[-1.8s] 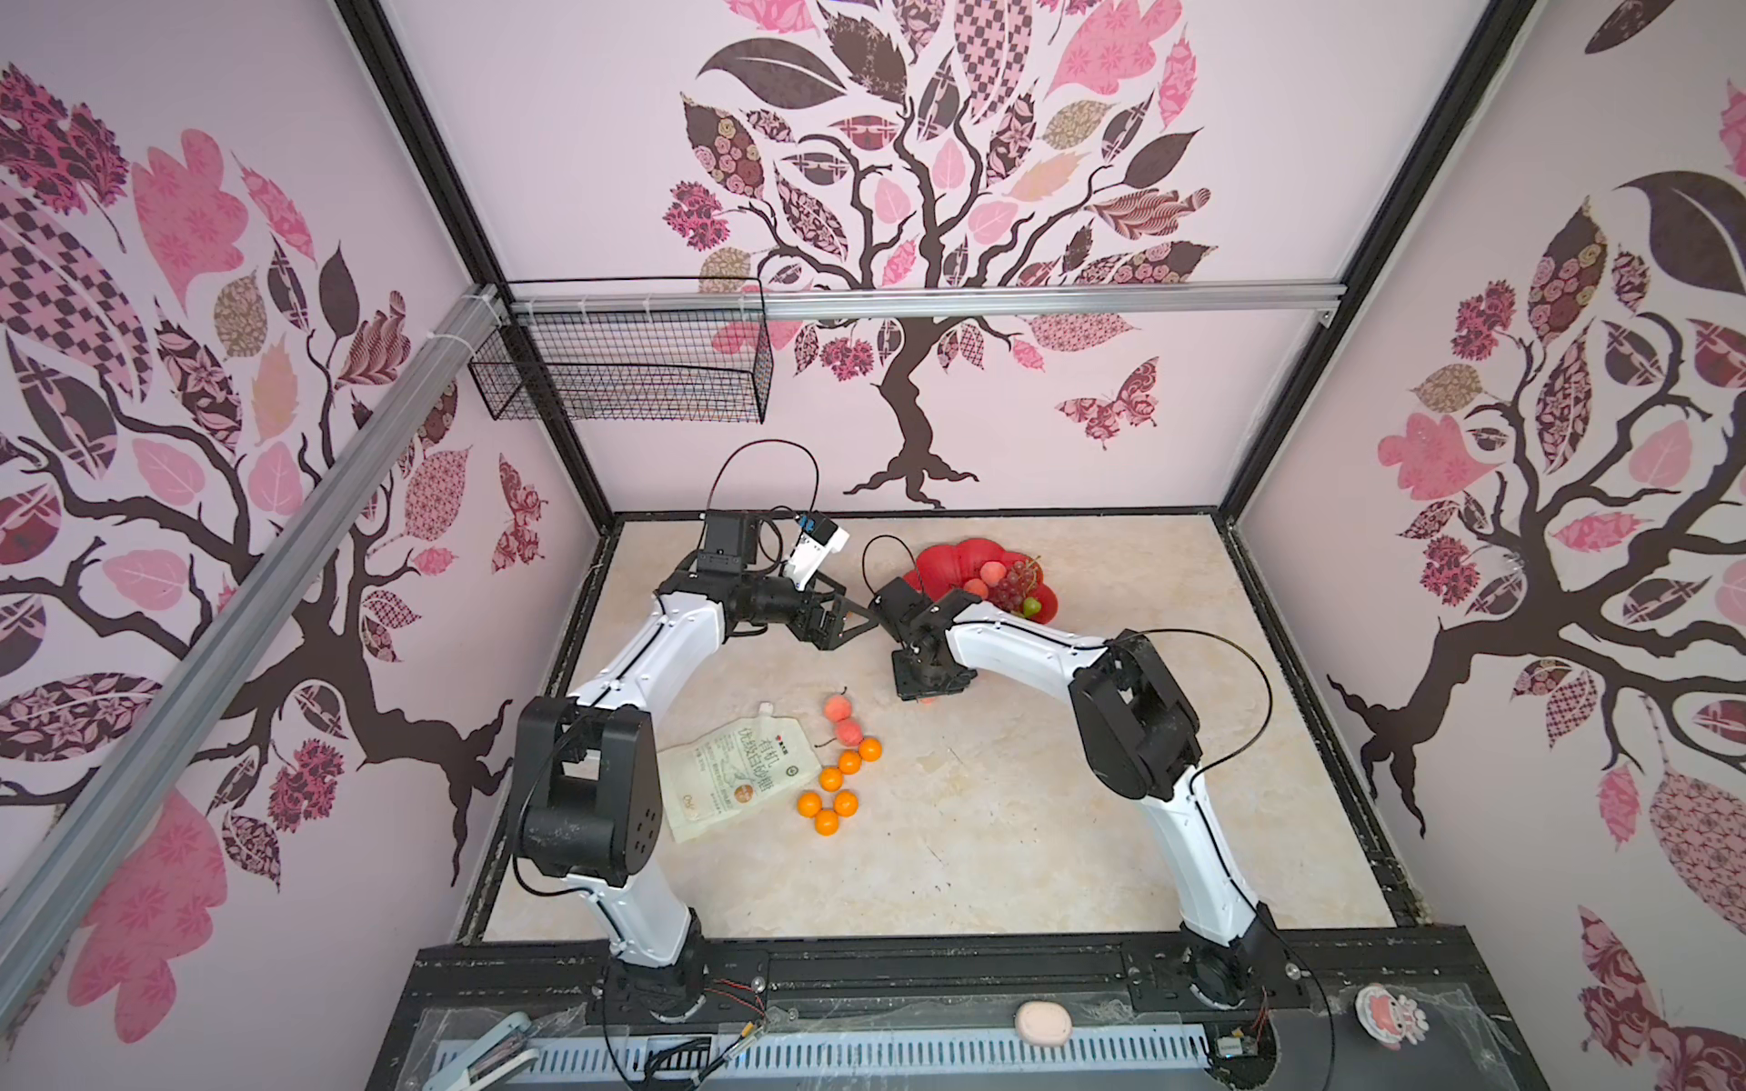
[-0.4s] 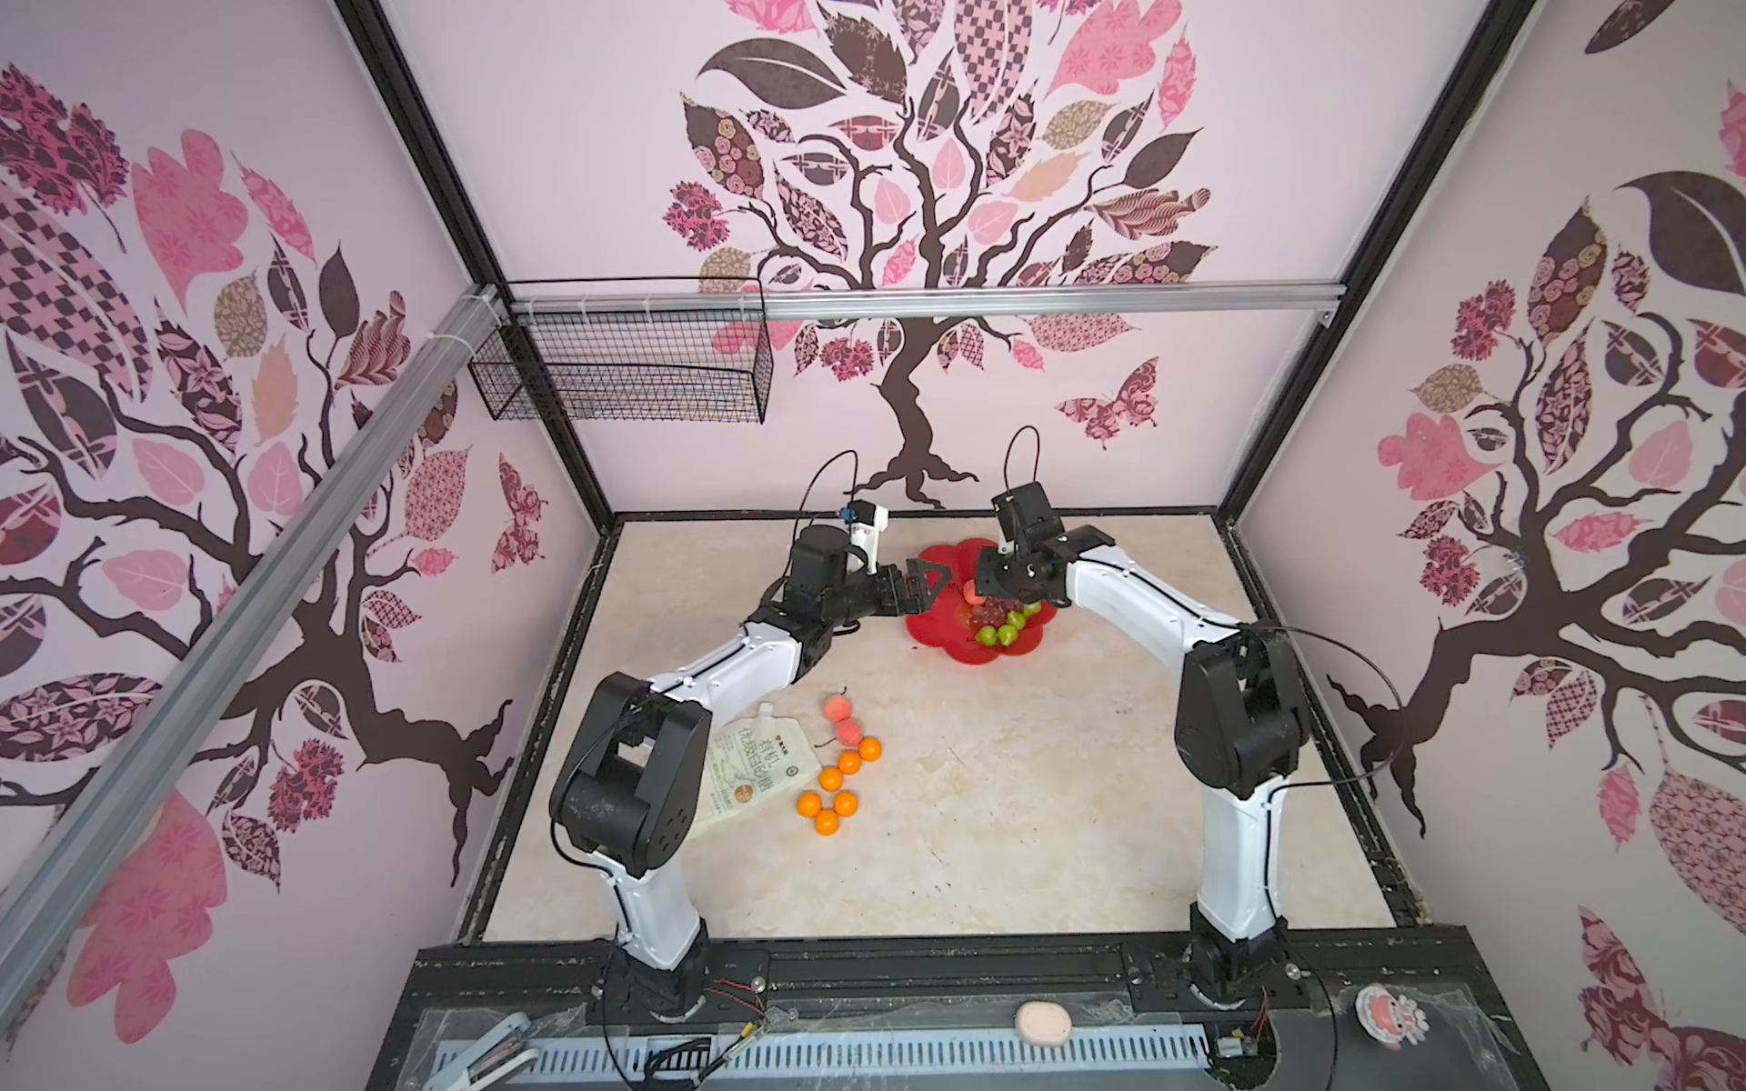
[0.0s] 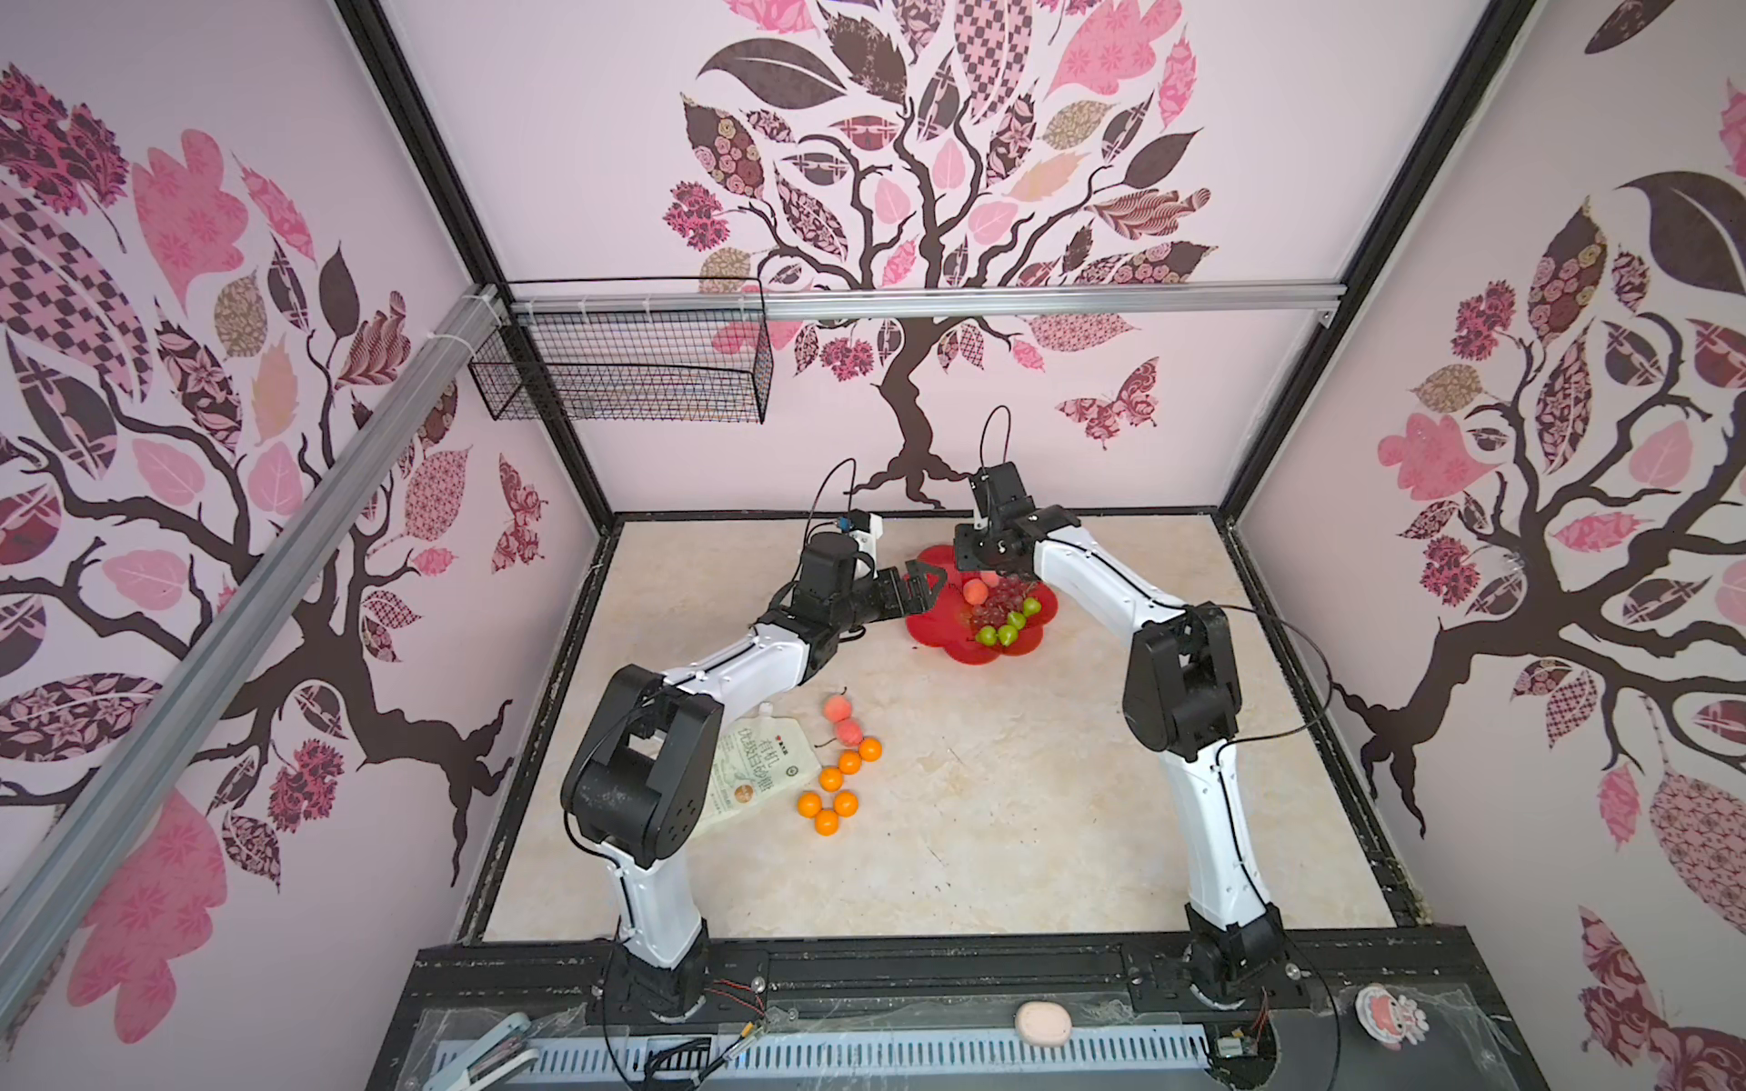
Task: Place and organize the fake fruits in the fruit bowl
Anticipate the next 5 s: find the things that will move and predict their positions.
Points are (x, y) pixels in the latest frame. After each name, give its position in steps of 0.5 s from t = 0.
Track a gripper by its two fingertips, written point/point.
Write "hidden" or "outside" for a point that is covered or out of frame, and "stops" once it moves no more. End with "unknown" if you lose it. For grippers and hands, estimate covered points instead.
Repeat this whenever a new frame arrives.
robot's left gripper: (895, 584)/(943, 573) (892, 586)/(939, 573) (888, 586)/(935, 572) (887, 586)/(933, 575) (875, 581)/(921, 590) (839, 581)/(877, 602) (808, 573)/(843, 612) (809, 613)/(828, 671) (792, 623)/(811, 683) stops
robot's right gripper: (956, 550)/(982, 550) (953, 554)/(977, 551) (954, 558)/(982, 554) (952, 550)/(982, 547) (946, 549)/(977, 549) (915, 590)/(945, 592) (877, 642)/(908, 643) (857, 671)/(888, 671) (834, 701)/(866, 697) (830, 721)/(863, 715) (827, 731)/(859, 724)

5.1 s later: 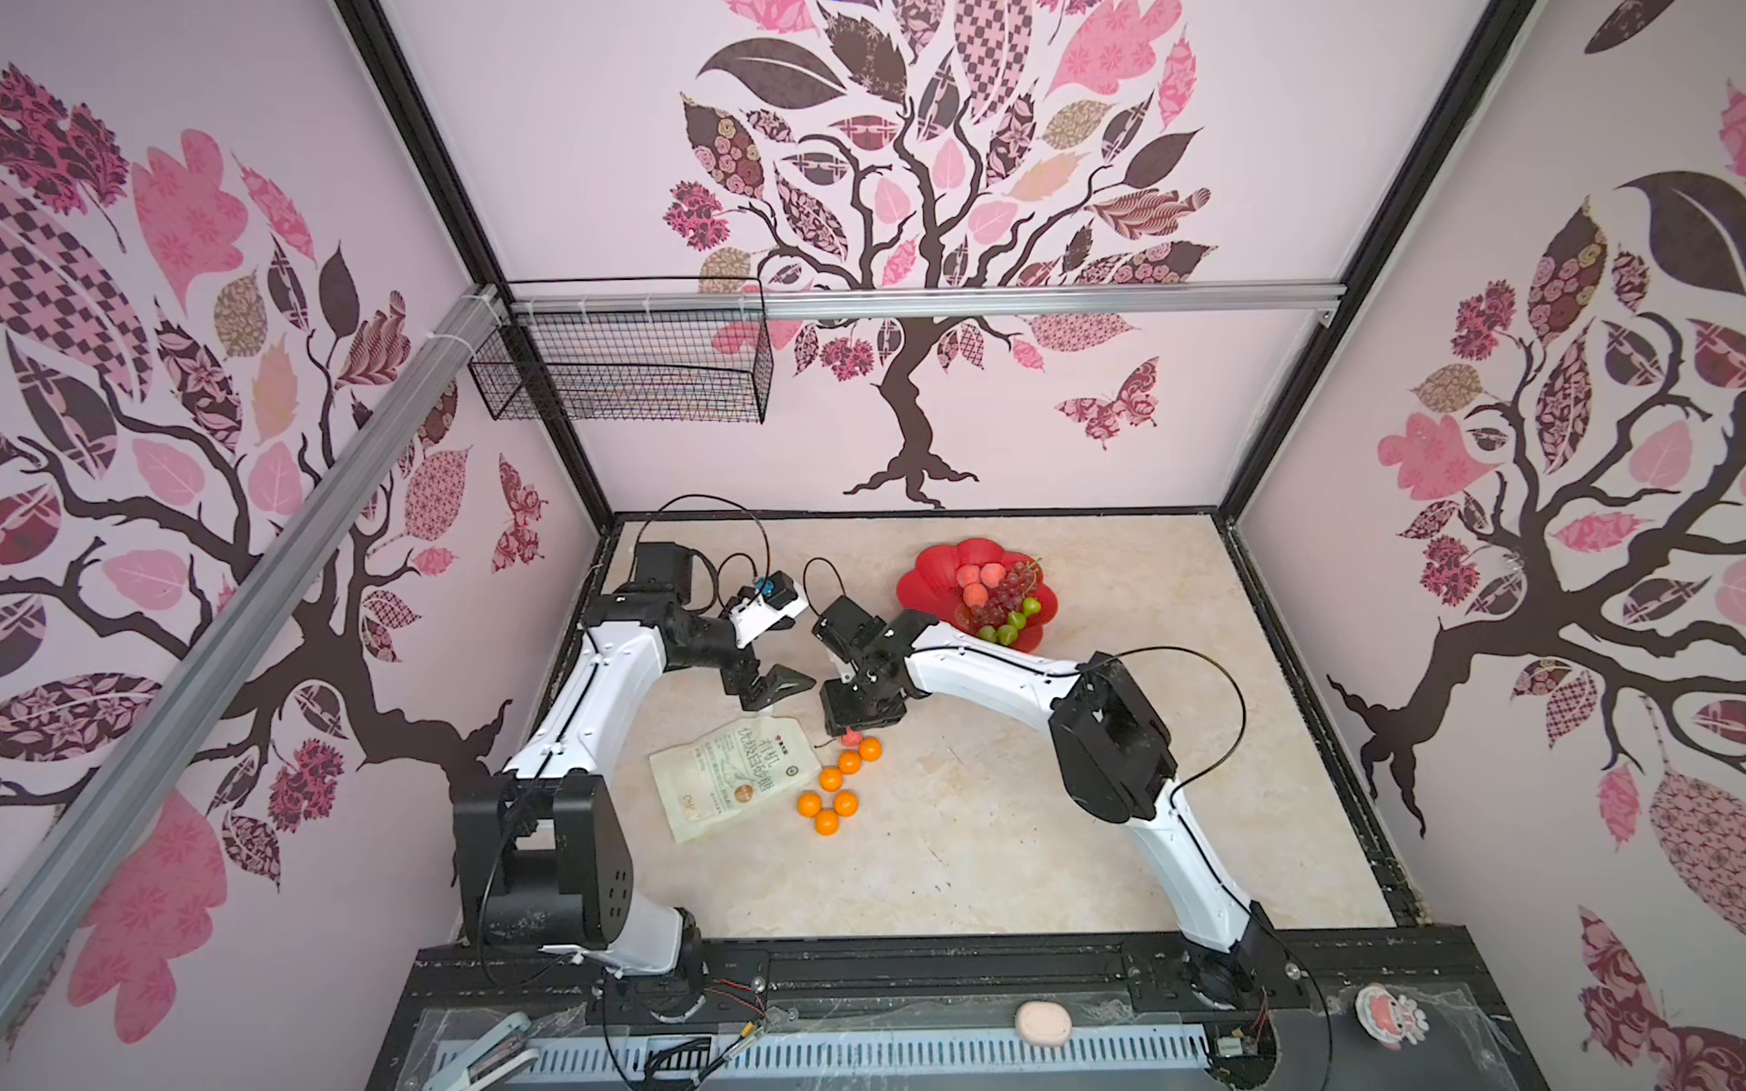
robot's left gripper: (792, 624)/(811, 683) (794, 623)/(813, 681) (794, 621)/(814, 680) (795, 621)/(815, 679) (795, 621)/(815, 679) (795, 621)/(815, 679) (795, 621)/(815, 679) (799, 618)/(818, 677) (820, 597)/(845, 649) (868, 608)/(896, 655) (877, 606)/(915, 646)
robot's right gripper: (827, 732)/(859, 725) (832, 737)/(863, 731) (832, 733)/(860, 727) (834, 731)/(864, 724) (833, 732)/(863, 725) (835, 738)/(863, 732) (837, 734)/(860, 729) (838, 721)/(862, 715) (900, 658)/(924, 657) (952, 620)/(975, 622) (947, 589)/(969, 590)

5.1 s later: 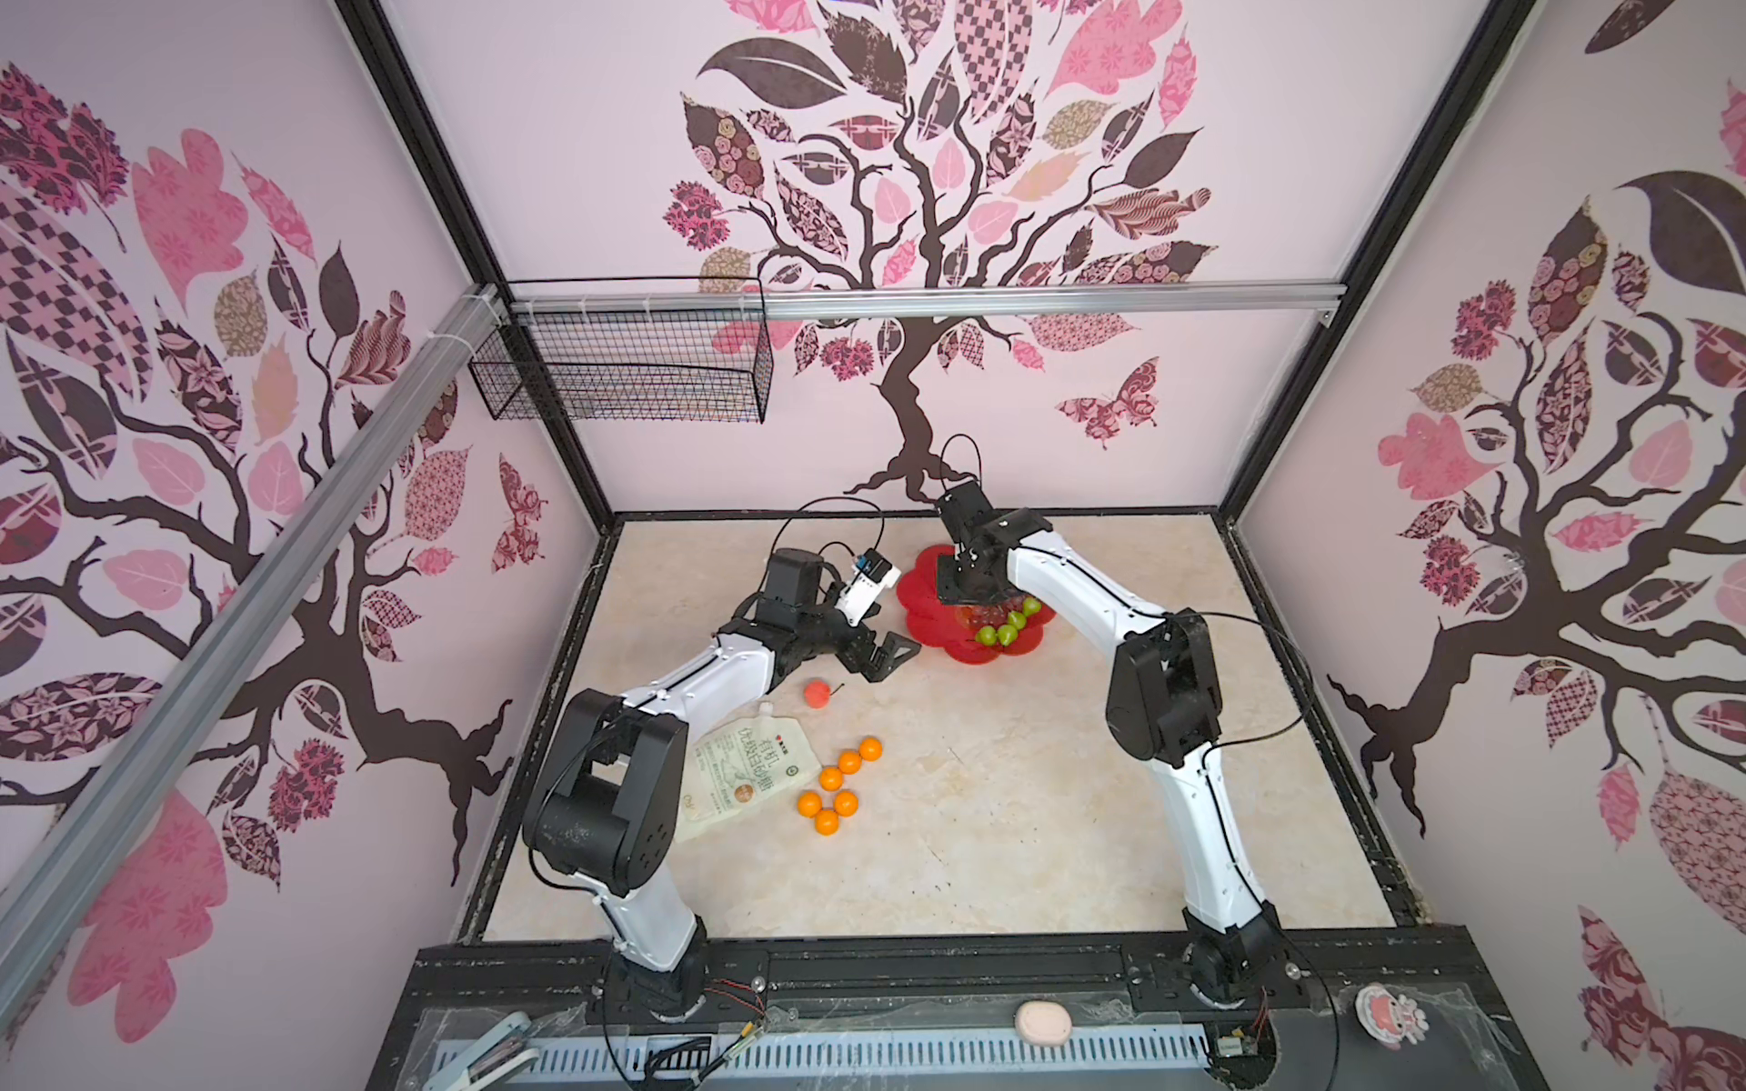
robot's left gripper: (879, 609)/(917, 647) (875, 611)/(917, 645) (879, 614)/(919, 648) (882, 616)/(920, 652) (858, 592)/(901, 623) (800, 575)/(842, 603) (759, 577)/(794, 618) (749, 589)/(777, 637) stops
robot's right gripper: (948, 593)/(970, 594) (948, 605)/(971, 605) (946, 609)/(971, 608) (945, 606)/(973, 605) (949, 608)/(978, 608) (899, 616)/(929, 613) (829, 635)/(861, 629) (806, 680)/(837, 671) (801, 690)/(831, 681) stops

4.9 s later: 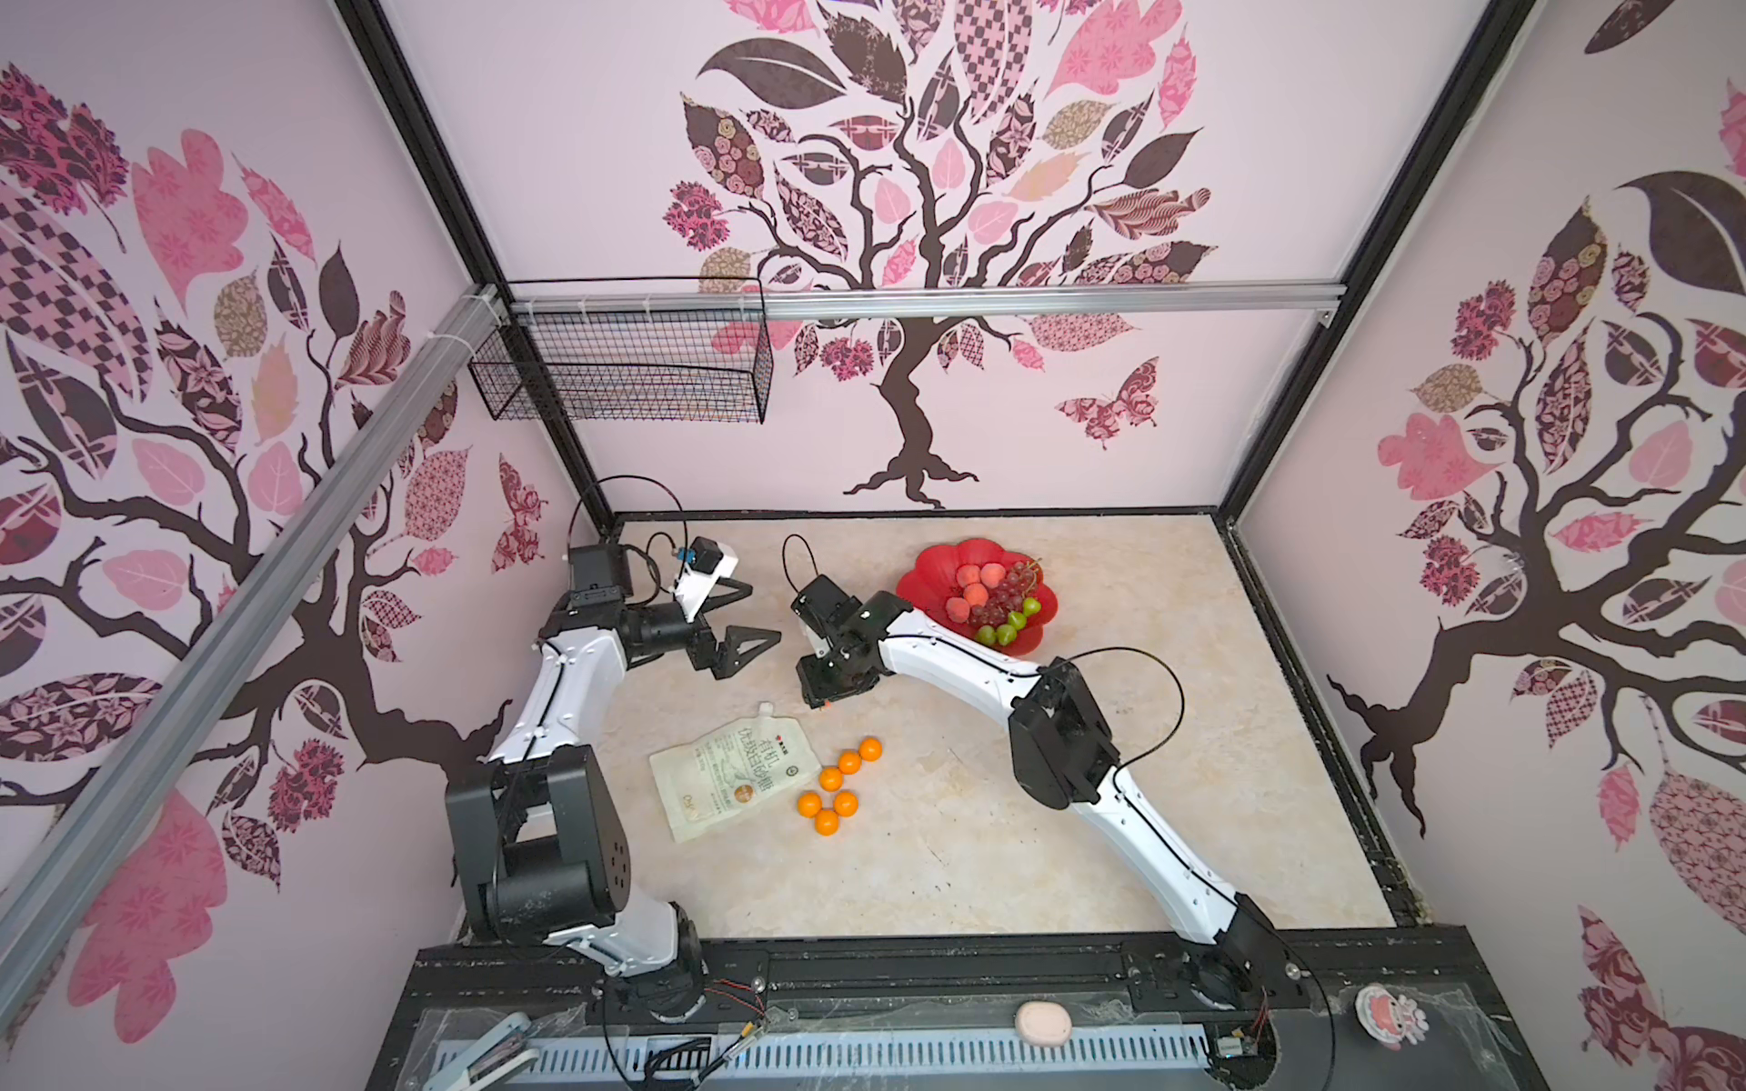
robot's left gripper: (750, 589)/(778, 636) (750, 590)/(778, 635) (750, 583)/(778, 626) (742, 552)/(779, 588) (785, 565)/(826, 586) (836, 574)/(879, 593) (865, 576)/(911, 593) (859, 596)/(906, 603) (875, 606)/(921, 617) stops
robot's right gripper: (804, 700)/(833, 690) (807, 702)/(833, 693) (809, 700)/(834, 692) (837, 637)/(862, 632) (891, 591)/(917, 588) (922, 565)/(948, 562) (937, 574)/(962, 571) stops

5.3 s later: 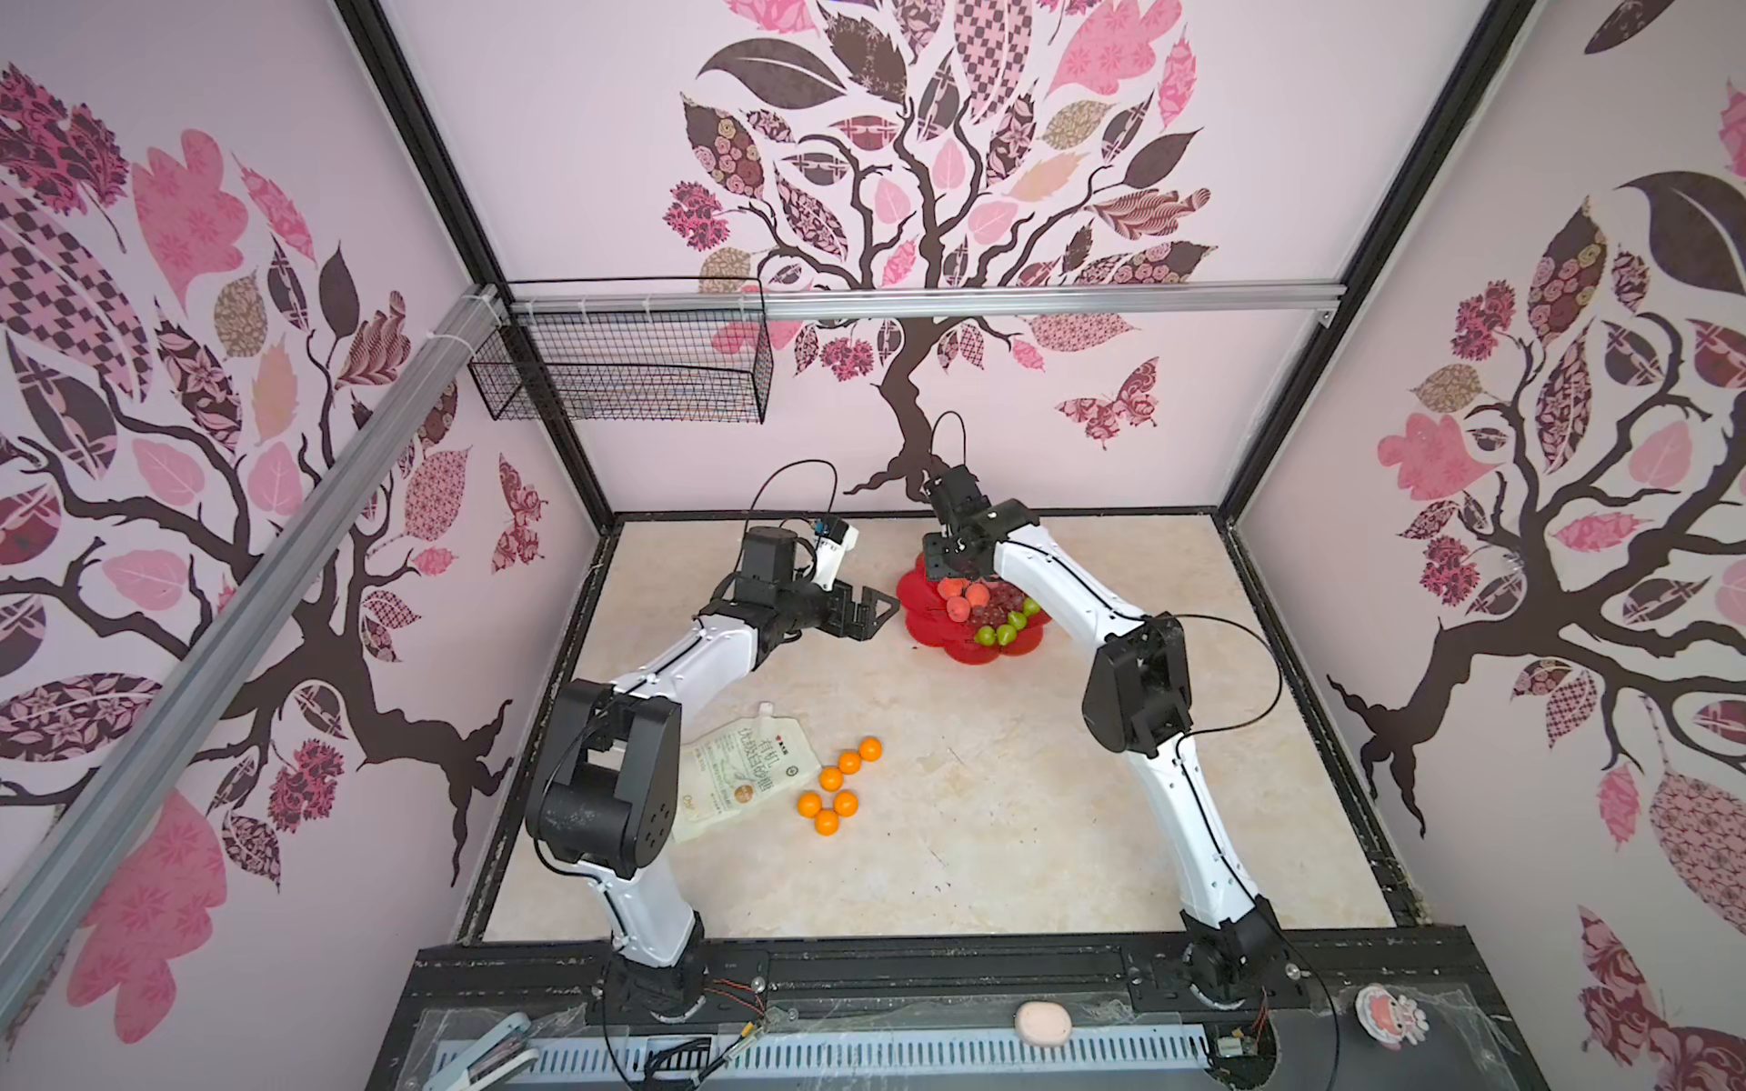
robot's left gripper: (850, 589)/(896, 603) (813, 577)/(857, 583) (796, 573)/(842, 574) stops
robot's right gripper: (933, 562)/(967, 559) (890, 557)/(922, 555) (847, 589)/(875, 588) (836, 590)/(862, 590) (828, 591)/(854, 592) (826, 589)/(852, 592) (827, 597)/(851, 599) stops

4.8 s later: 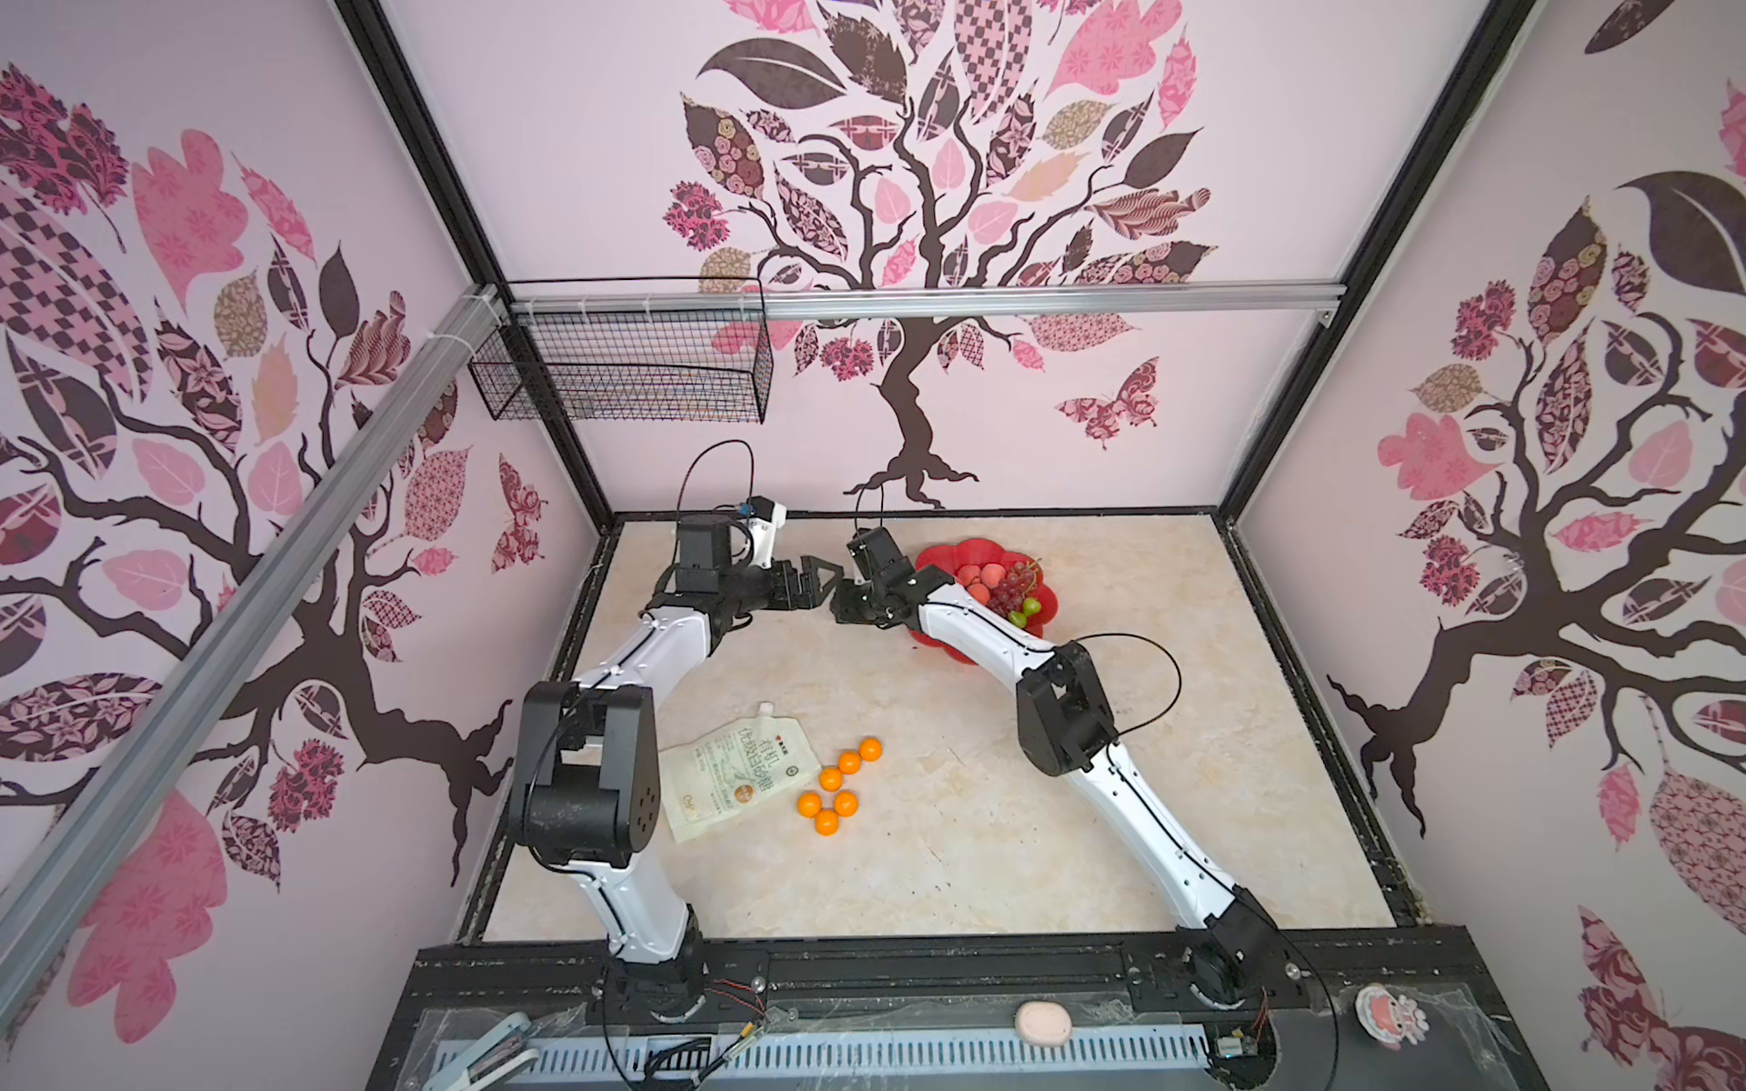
robot's left gripper: (795, 571)/(840, 570) (790, 573)/(835, 571) (780, 559)/(827, 554) (823, 565)/(869, 568) (869, 588)/(913, 596) (871, 590)/(916, 599) (871, 594)/(916, 603) (871, 595)/(915, 604) (870, 592)/(915, 603) (868, 597)/(908, 613) (847, 596)/(878, 633)
robot's right gripper: (829, 606)/(847, 607) (830, 607)/(847, 607) (837, 600)/(853, 600) (884, 555)/(900, 557) (923, 584)/(940, 586) (918, 569)/(935, 571) (917, 587)/(935, 589) (915, 590)/(935, 591) (915, 591)/(937, 592) (918, 581)/(941, 583) (908, 626)/(932, 625)

